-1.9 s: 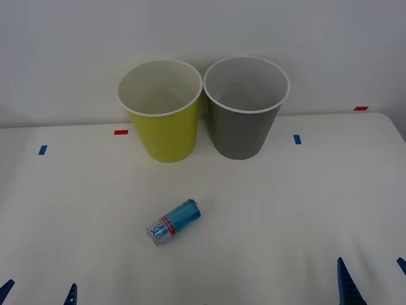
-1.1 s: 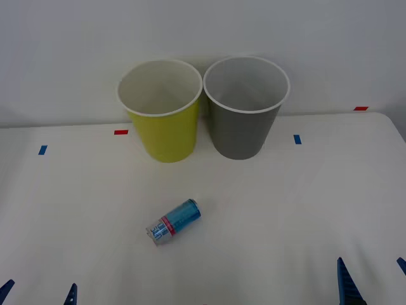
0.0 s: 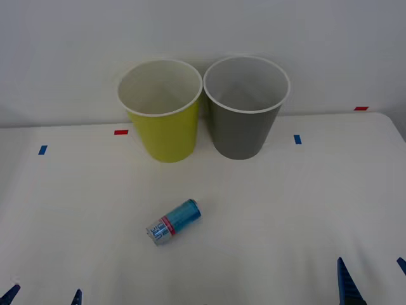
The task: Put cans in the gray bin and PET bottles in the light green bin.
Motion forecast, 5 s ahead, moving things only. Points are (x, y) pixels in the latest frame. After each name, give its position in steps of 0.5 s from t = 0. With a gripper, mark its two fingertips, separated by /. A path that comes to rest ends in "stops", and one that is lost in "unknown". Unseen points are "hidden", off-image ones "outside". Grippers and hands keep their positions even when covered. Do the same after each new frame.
robot's left gripper: (76, 293)/(19, 287) (78, 287)/(24, 275) (90, 273)/(42, 254) (108, 259)/(67, 234) (126, 241)/(92, 209) (136, 240)/(108, 204) (151, 240)/(124, 203) (155, 235)/(127, 198) (170, 237)/(144, 200) (172, 234)/(146, 198) (178, 232)/(154, 196)

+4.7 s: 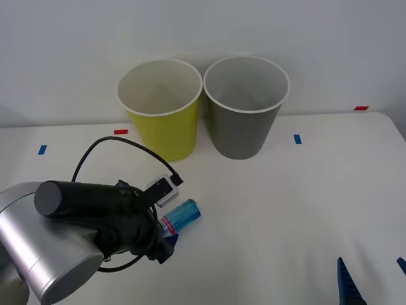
blue and silver drink can: (174, 222) (174, 222) (174, 222) (174, 222) (174, 222) (174, 222) (174, 222) (174, 222) (174, 223) (176, 220) (176, 209)
robot's left gripper: (175, 235)/(149, 199) (180, 231)/(157, 195) (190, 231)/(167, 196) (195, 230)/(172, 197) (196, 233)/(173, 201) (197, 235)/(173, 205) (196, 233)/(171, 205) (196, 233)/(172, 204) (188, 225)/(179, 215) (185, 217)/(185, 216) (186, 203)/(185, 203)

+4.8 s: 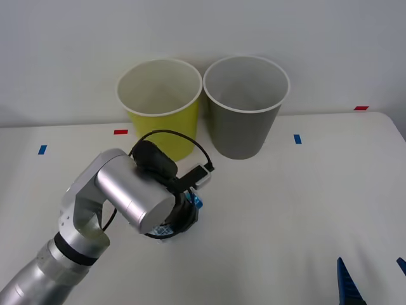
blue and silver drink can: (177, 215) (175, 199) (167, 166) (156, 128) (151, 105) (146, 82) (143, 56) (153, 17) (189, 9) (225, 3) (251, 10)
robot's left gripper: (188, 211)/(187, 210) (182, 188)/(181, 188) (178, 155)/(177, 155) (173, 115)/(172, 115) (150, 86)/(149, 85) (144, 62)/(143, 62) (154, 45)/(153, 44) outside outside outside outside

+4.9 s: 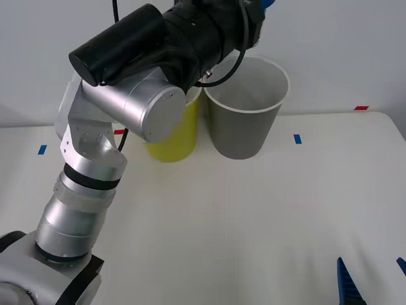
blue and silver drink can: (249, 10) (263, 14) (274, 22) (271, 26) (268, 28) hidden hidden hidden hidden hidden hidden
robot's left gripper: outside outside (287, 5)/(286, 5) (283, 12)/(282, 11) (288, 16)/(270, 8) (295, 20)/(249, 2) (292, 17)/(246, 0) (290, 8)/outside (235, 29)/(183, 12) (183, 57)/(128, 40) (125, 96)/(70, 85)

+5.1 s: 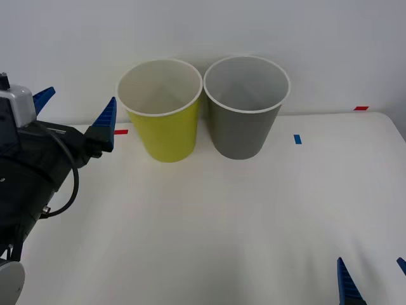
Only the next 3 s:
robot's left gripper: (113, 101)/(57, 91) (72, 117)/(12, 113) (59, 165)/outside (68, 217)/(11, 216) (67, 256)/(9, 254) (68, 270)/(10, 269) (68, 270)/(10, 269)

